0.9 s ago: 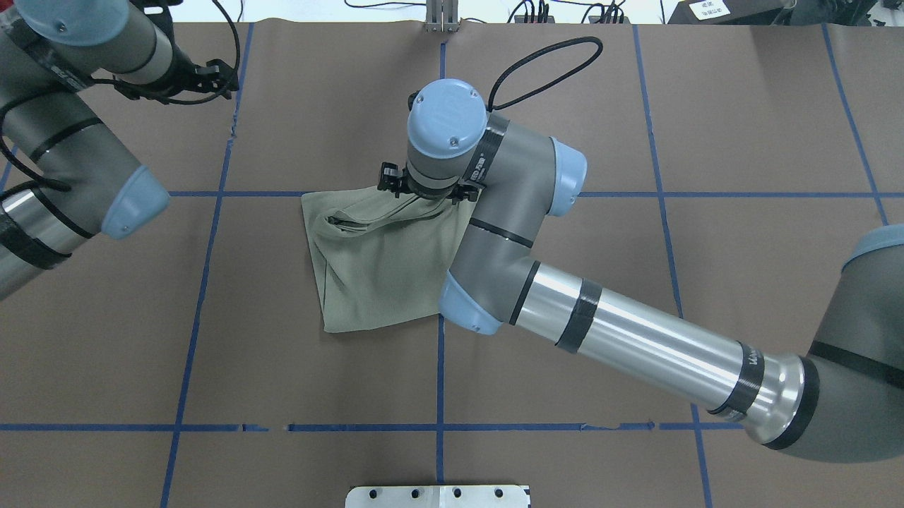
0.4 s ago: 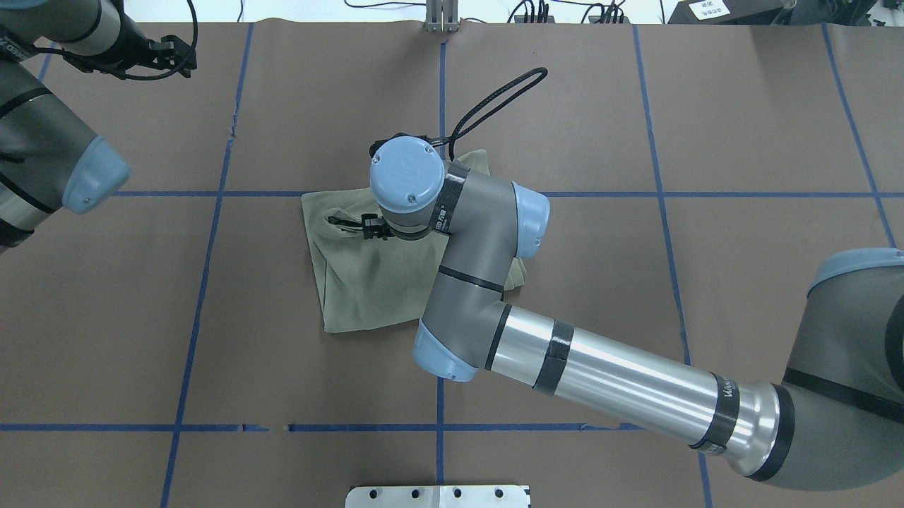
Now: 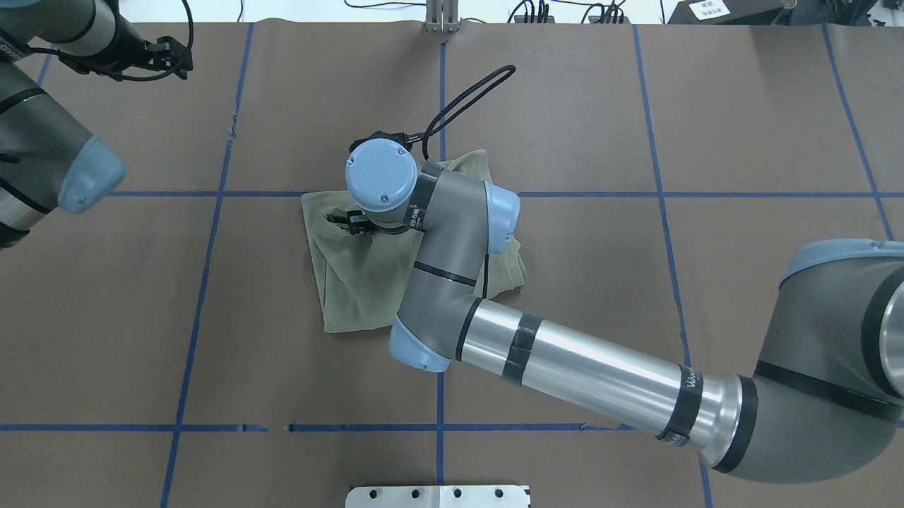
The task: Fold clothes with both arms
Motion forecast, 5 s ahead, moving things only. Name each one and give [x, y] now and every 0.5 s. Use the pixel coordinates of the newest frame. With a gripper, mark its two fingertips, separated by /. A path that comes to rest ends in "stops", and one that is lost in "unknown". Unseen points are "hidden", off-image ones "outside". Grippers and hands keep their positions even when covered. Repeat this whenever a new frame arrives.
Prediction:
robot's left gripper: [121, 75]/[181, 74] [116, 73]/[177, 72] [113, 75]/[174, 74] [103, 77]/[162, 78] outside/[46, 52] outside outside outside outside outside outside
robot's right gripper: [375, 228]/[424, 219] [359, 199]/[407, 189] [347, 170]/[396, 162] [372, 142]/[422, 132] [519, 113]/[572, 96] [732, 93]/[790, 69] [853, 115]/outside [889, 145]/outside outside outside outside

